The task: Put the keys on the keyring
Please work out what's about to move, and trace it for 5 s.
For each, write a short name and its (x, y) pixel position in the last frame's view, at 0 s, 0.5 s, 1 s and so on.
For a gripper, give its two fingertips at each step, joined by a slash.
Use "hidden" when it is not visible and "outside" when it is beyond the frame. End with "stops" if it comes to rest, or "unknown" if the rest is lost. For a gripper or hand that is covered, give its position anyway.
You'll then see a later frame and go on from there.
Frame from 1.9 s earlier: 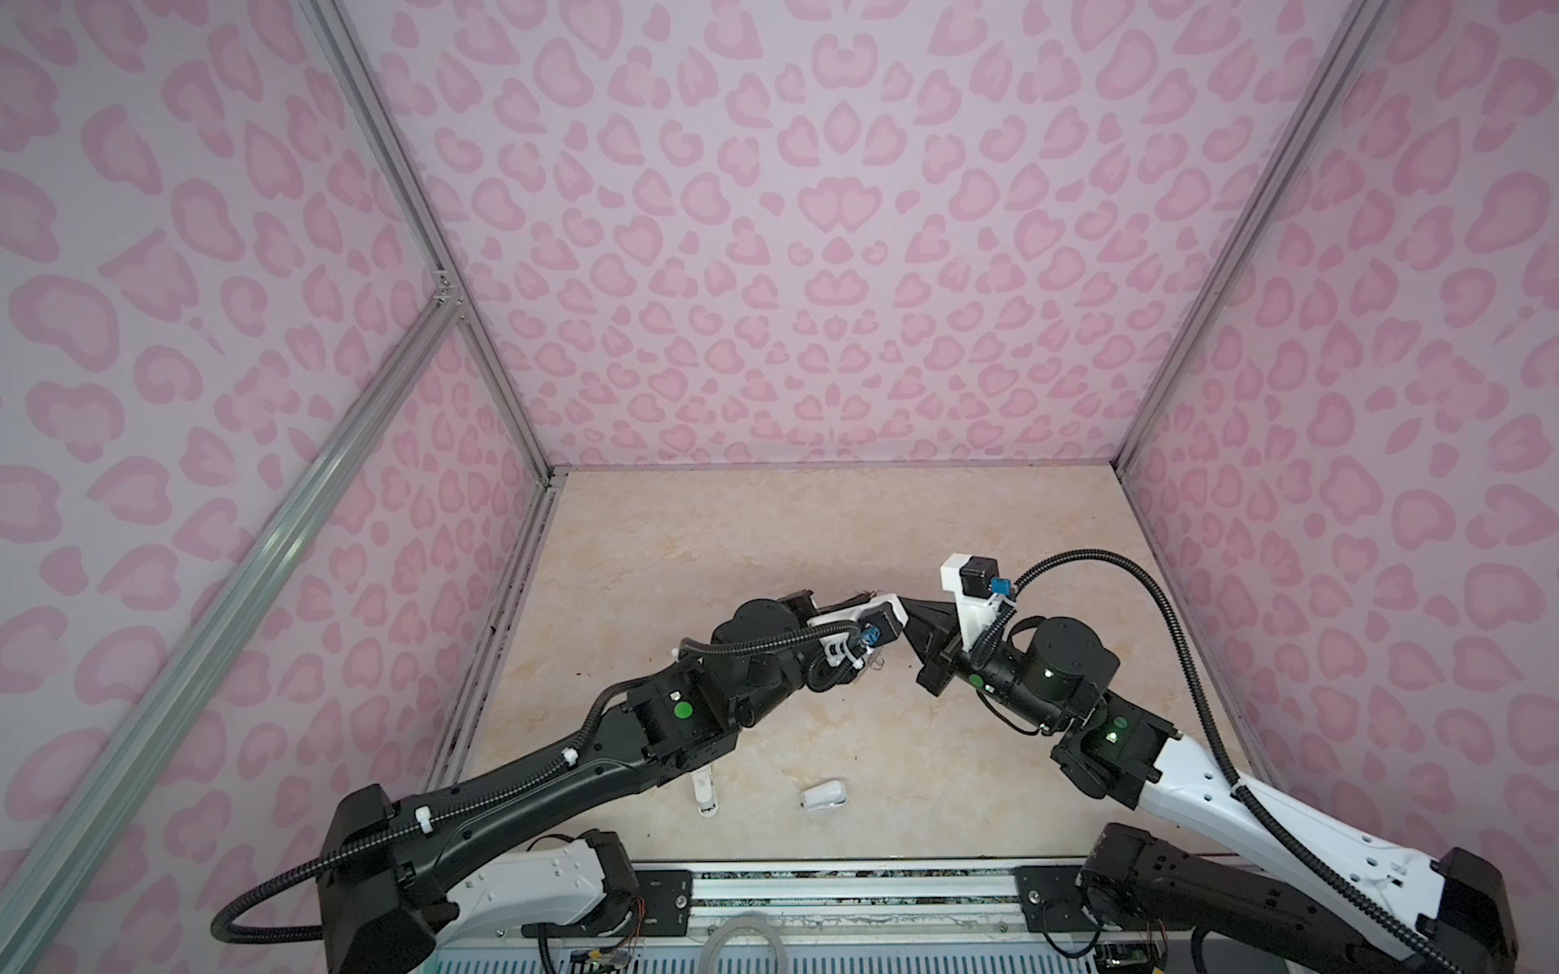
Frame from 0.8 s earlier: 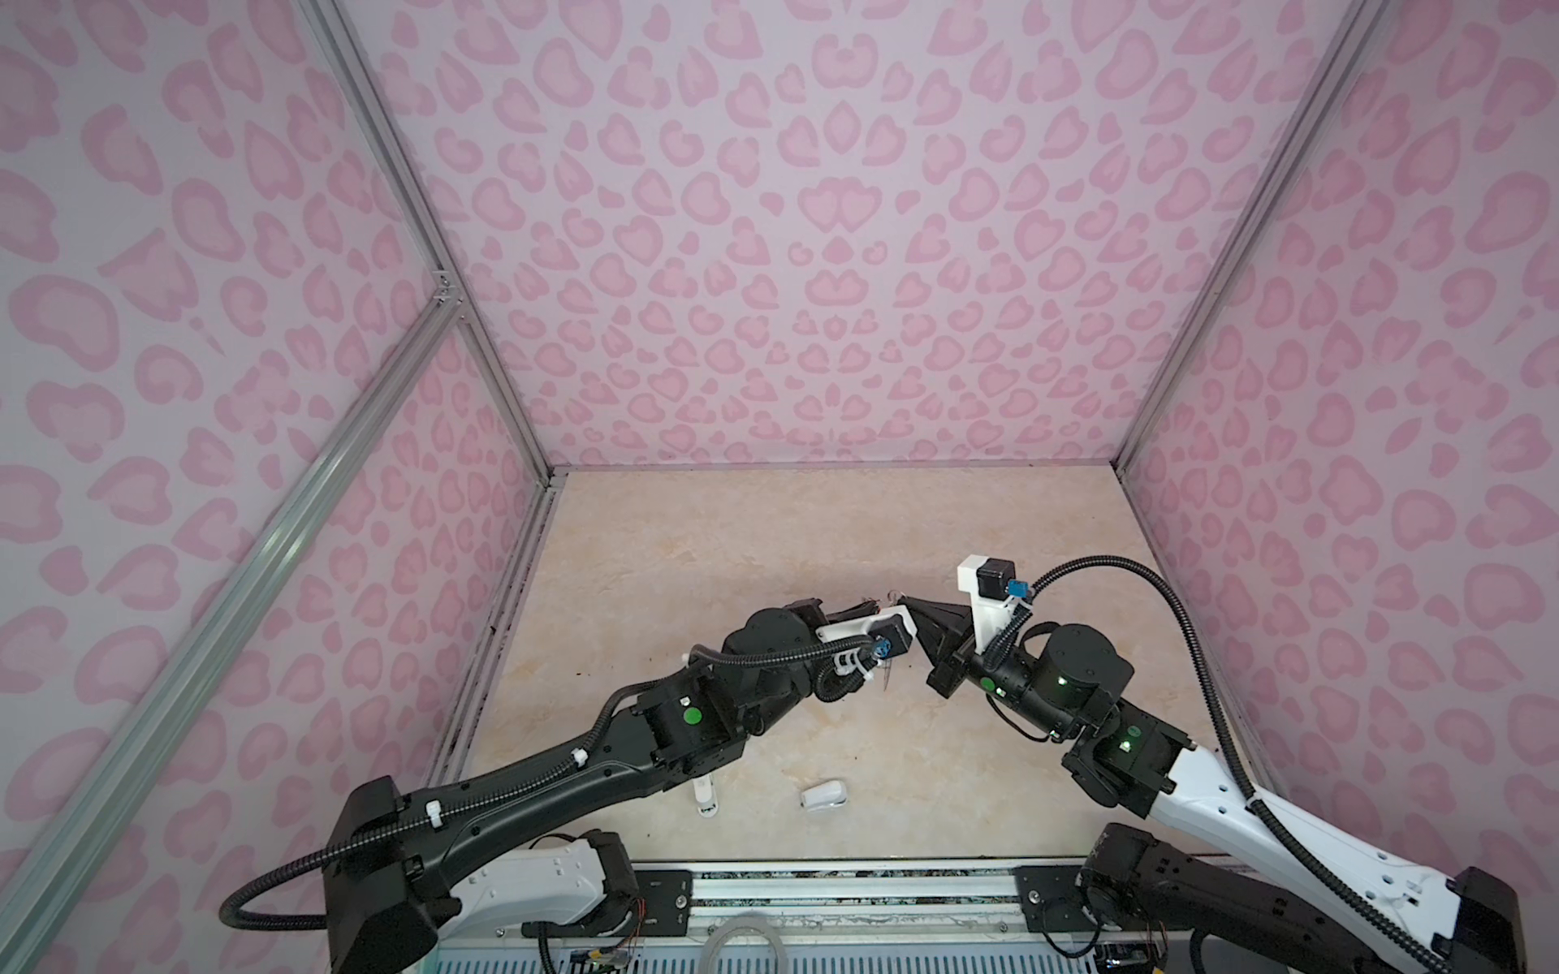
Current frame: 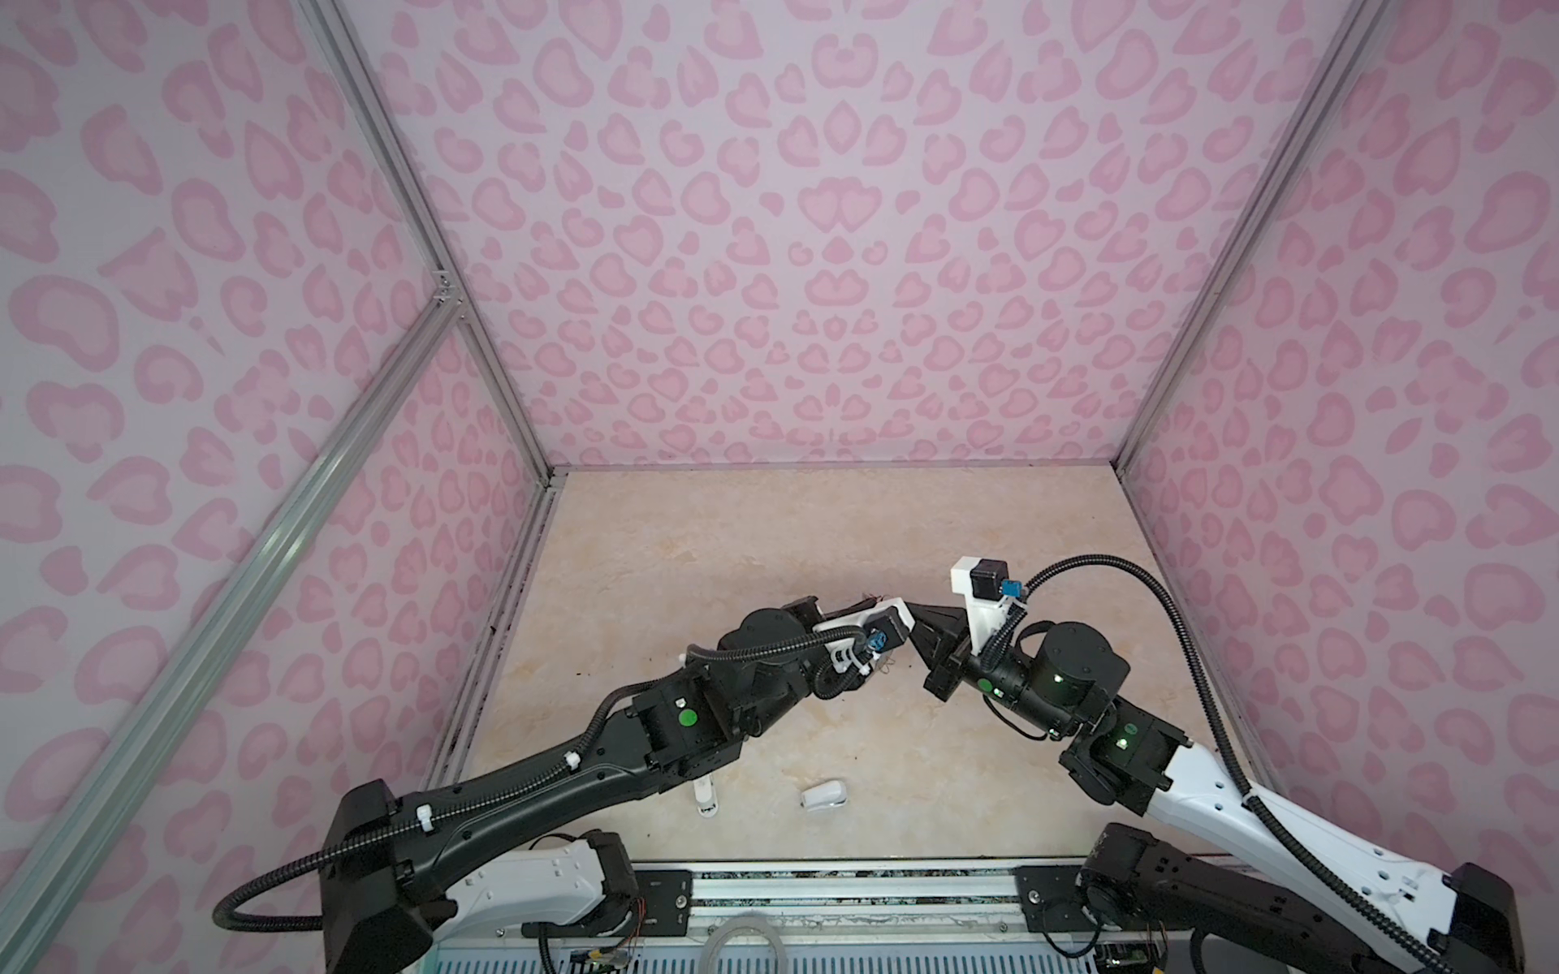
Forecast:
metal keyring plate with rings: (884, 643) (886, 641) (877, 640) (879, 645) (890, 647) (884, 663) (891, 678) (897, 700) stops
key with red tag: hidden hidden (882, 609) (887, 618) hidden hidden (843, 631) hidden (878, 685) (894, 682) (904, 679)
robot's left gripper: (875, 601)/(875, 601) (874, 601)/(875, 601) (878, 609)/(878, 609) (882, 619)/(882, 619) (878, 622)/(878, 622) (865, 614)/(865, 614) (835, 646)/(835, 646) (851, 672)/(851, 672) (883, 670)/(883, 671) (886, 653)/(900, 671) (852, 642)/(865, 666)
robot's right gripper: (893, 608)/(893, 607) (890, 604)/(890, 604) (887, 605)/(887, 604) (894, 608)/(894, 608) (906, 607)/(906, 607) (898, 620)/(898, 620) (892, 647)/(893, 647) (905, 667)/(905, 667) (919, 672)/(919, 672) (930, 675)/(930, 674) (917, 677)/(917, 677)

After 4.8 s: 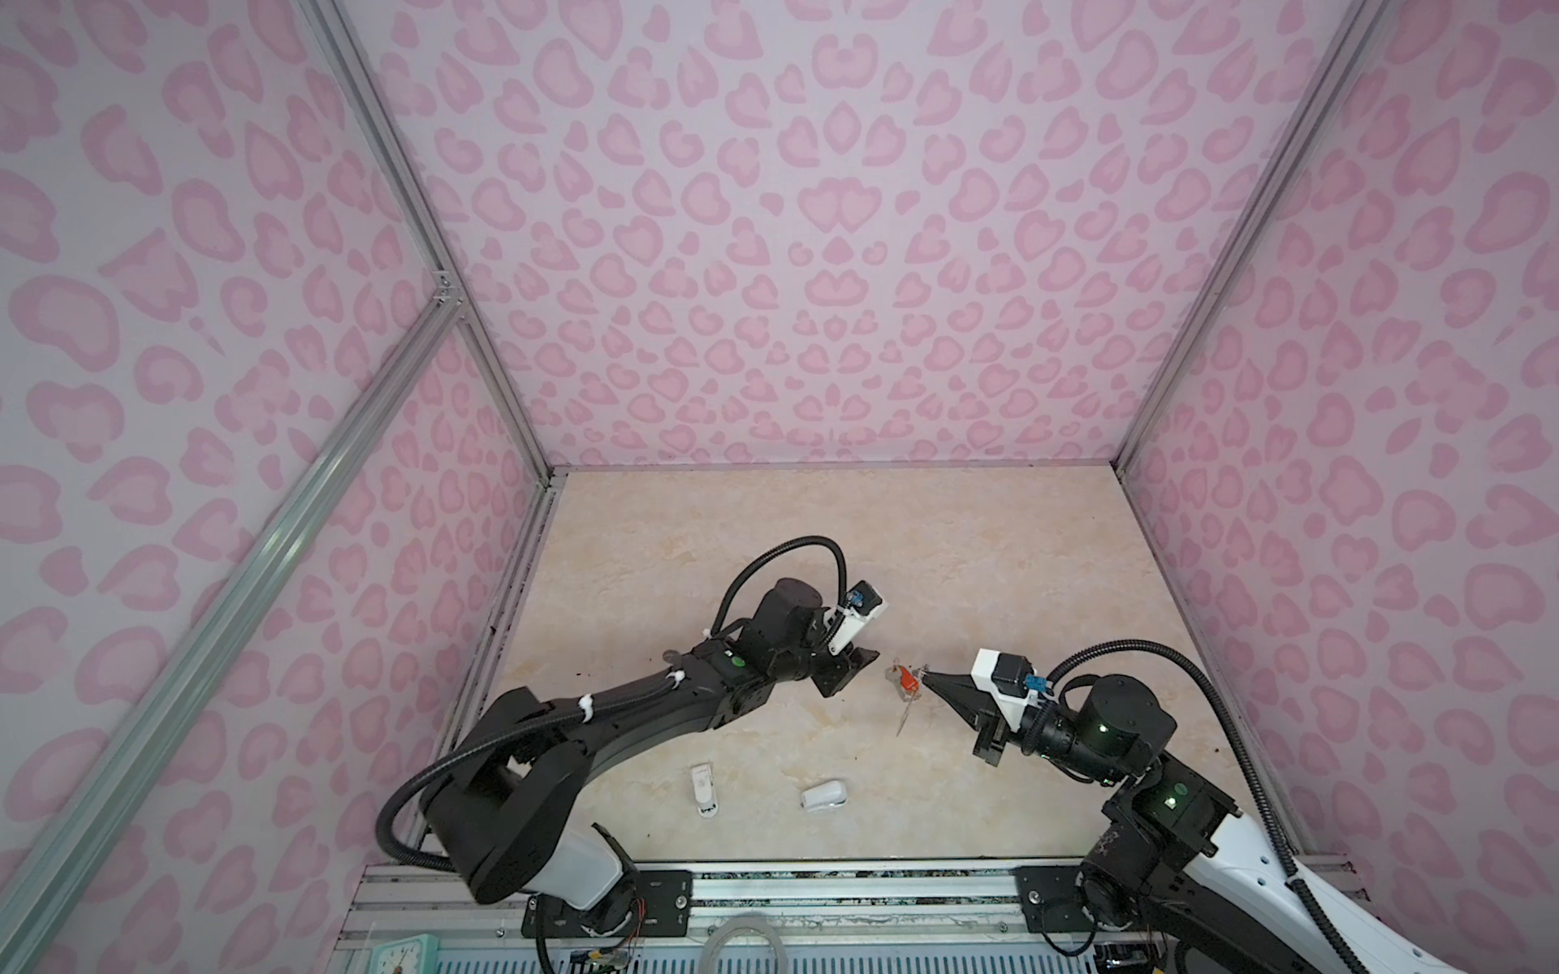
metal keyring plate with rings: (911, 704) (894, 716) (874, 735) (873, 739) (865, 718) (872, 723) (882, 728) (860, 717) (839, 706) (826, 695) (828, 693)
robot's left gripper: (858, 630)/(876, 655) (856, 656)/(863, 680) (871, 681)/(874, 702) (873, 697)/(873, 697) (867, 688)/(867, 688) (867, 684)/(867, 684) (868, 683)/(868, 683) (842, 668)/(842, 668) (823, 660)/(823, 660) stops
robot's right gripper: (924, 677)/(924, 677) (903, 680)/(903, 679) (884, 691)/(884, 691) (877, 694)/(877, 691) (895, 696)/(901, 673) (890, 696)/(895, 674) (883, 700)/(889, 677) (920, 642)/(938, 628) (902, 650)/(918, 645) (888, 661)/(904, 656) (888, 663)/(900, 660)

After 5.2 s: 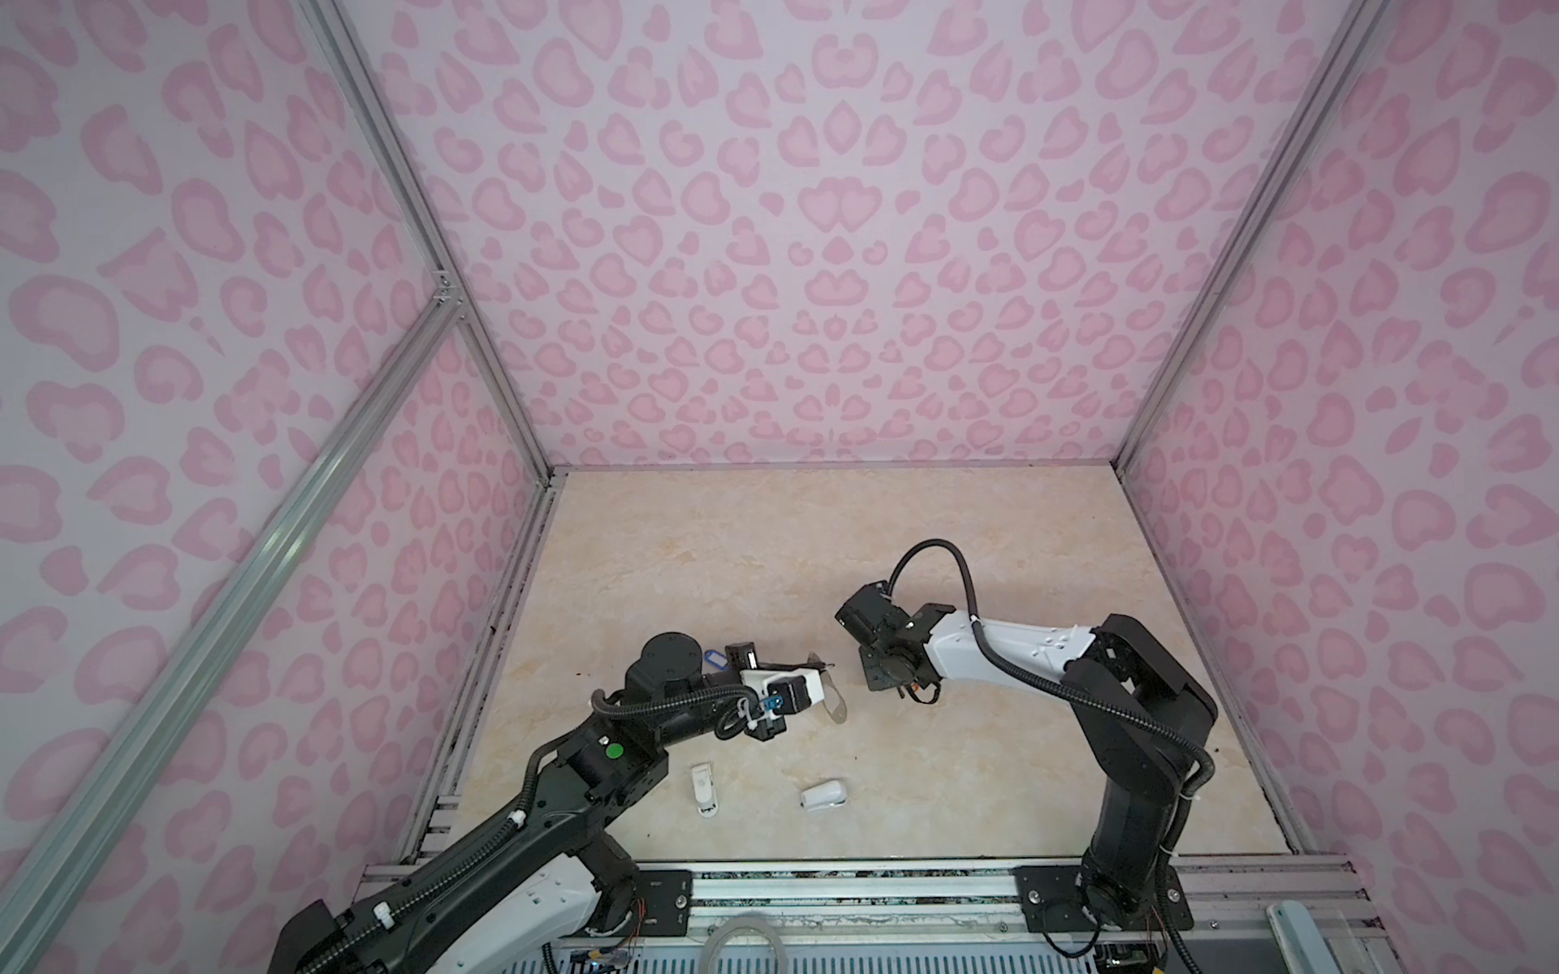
metal keyring plate with rings: (831, 694) (829, 698) (829, 702) (839, 713) (863, 739) (867, 750) (862, 760) (860, 764) (864, 762) (869, 748) (876, 735)
key with red tag: (904, 679) hidden hidden (902, 684) (892, 702) (882, 723) (882, 726) (886, 732) (883, 738) (883, 731) (885, 715)
robot's left gripper: (822, 665)/(822, 665) (823, 666)/(823, 666) (825, 670)/(825, 671) (838, 682)/(838, 682) (862, 706)/(862, 706) (868, 713)/(868, 713) (871, 719)/(871, 719) (873, 719)/(873, 719) (873, 723)/(873, 723) (876, 720)/(876, 720) (885, 693)/(885, 694)
robot's right gripper: (890, 663)/(900, 661) (899, 663)/(900, 663) (901, 653)/(901, 653) (909, 671)/(909, 671) (899, 691)/(899, 691) (888, 715)/(888, 715) (887, 719)/(887, 718) (887, 726)/(887, 726) (891, 733)/(891, 732) (892, 727)/(892, 727) (909, 716)/(914, 695)

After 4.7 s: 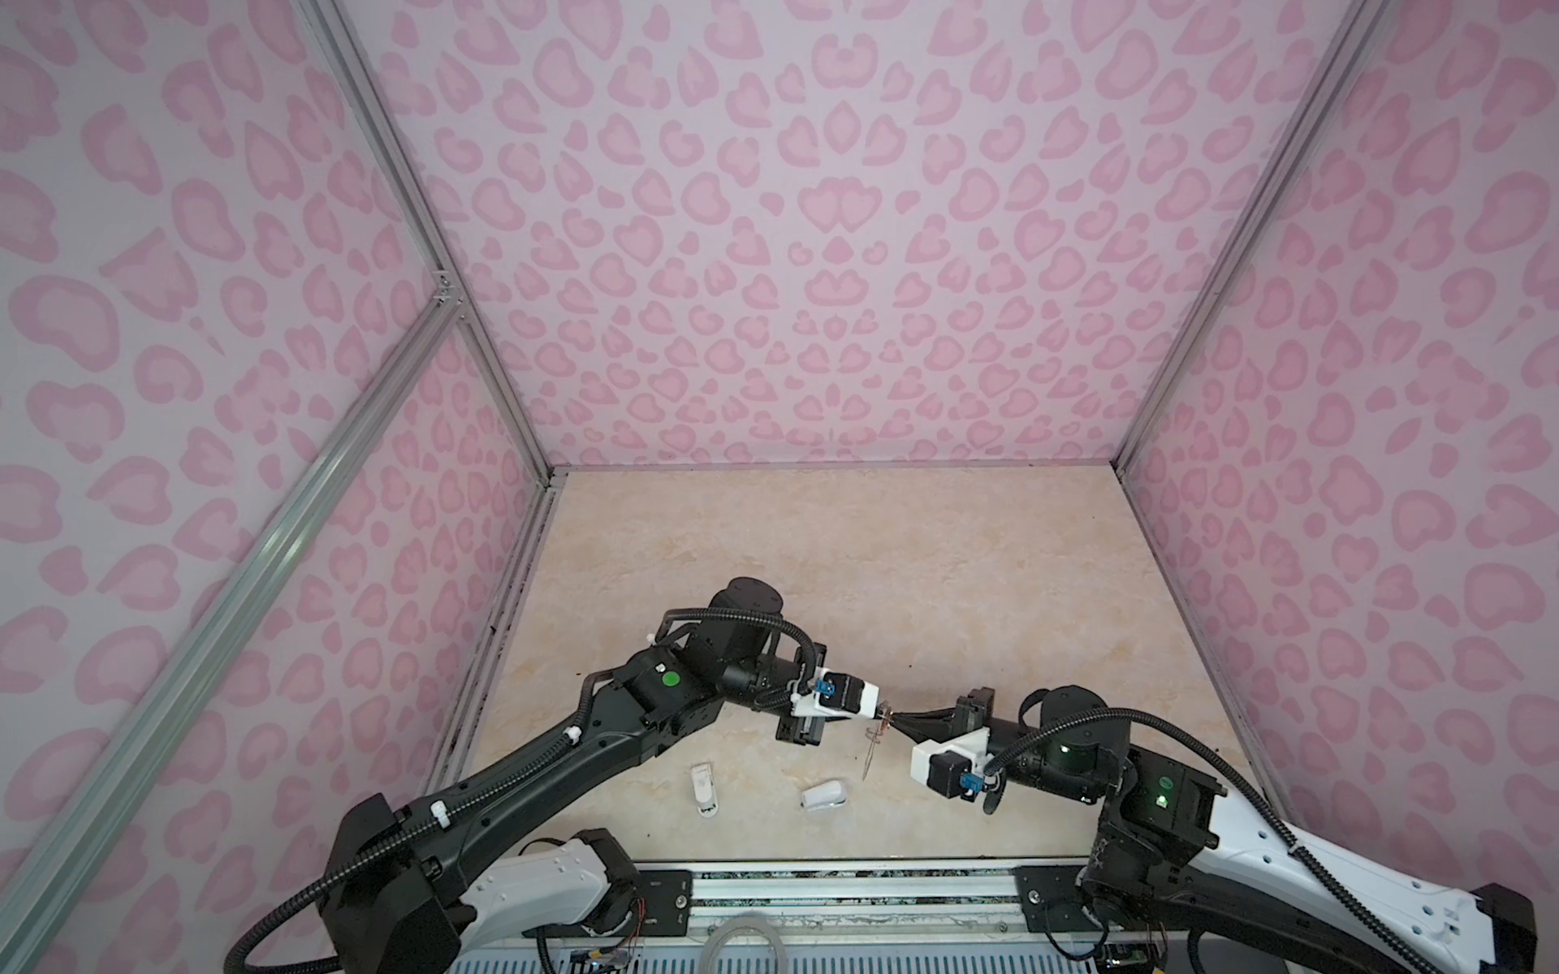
metal keyring plate with rings: (872, 740) (879, 731) (884, 721) (882, 716) (882, 716) (877, 717) (873, 712) (876, 697) (885, 687) stops
key with red tag: (882, 726) (887, 708) (890, 692) (889, 691) (889, 688) hidden hidden (884, 665) stops
robot's left gripper: (880, 715)/(880, 715) (888, 684)/(888, 685) (888, 681)/(888, 682) (887, 681)/(887, 682) (879, 649)/(877, 682) (885, 660)/(882, 679) (887, 664)/(885, 676) (881, 662)/(881, 662) (885, 644)/(885, 644) stops
robot's right gripper: (891, 721)/(891, 720) (919, 706)/(926, 685) (898, 690)/(903, 675) (893, 682)/(893, 681) (895, 674)/(895, 674) (892, 675)/(892, 675) (890, 679)/(890, 679) (898, 682)/(905, 665) (913, 666)/(920, 651) (907, 659)/(914, 644) (905, 653)/(911, 642)

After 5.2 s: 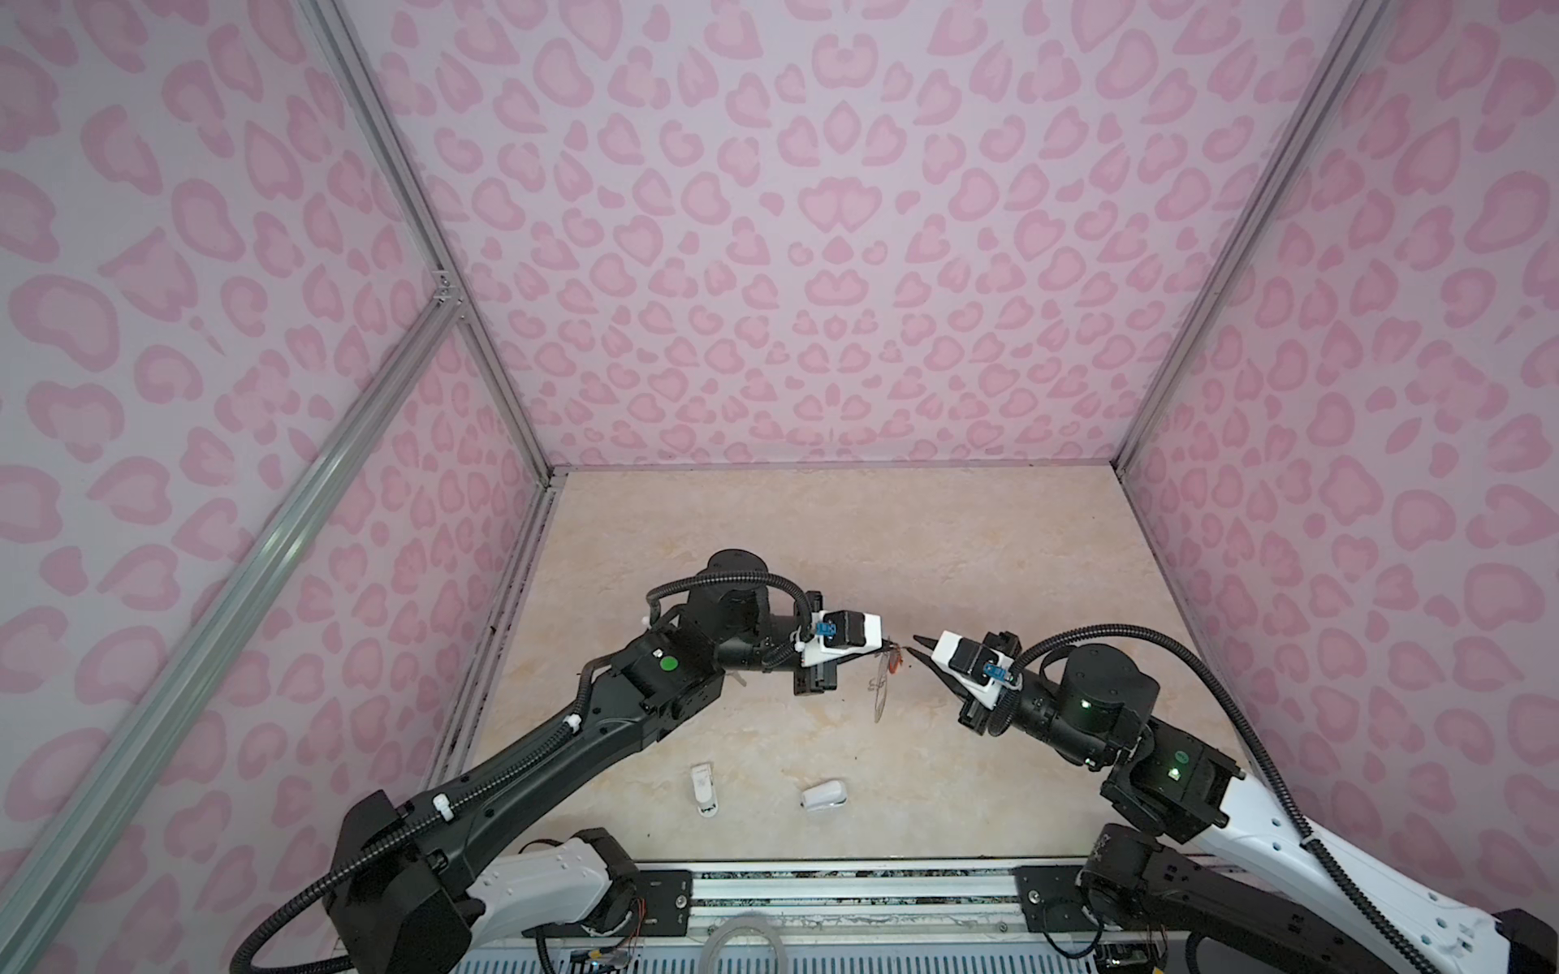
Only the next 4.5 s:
robot's right gripper: (910, 647)/(915, 639) (906, 659)/(913, 645) (910, 665)/(915, 651) (910, 661)/(913, 653) (917, 654)/(917, 653) (922, 655)/(922, 654) (938, 660)/(945, 647) (924, 656)/(931, 642) stops

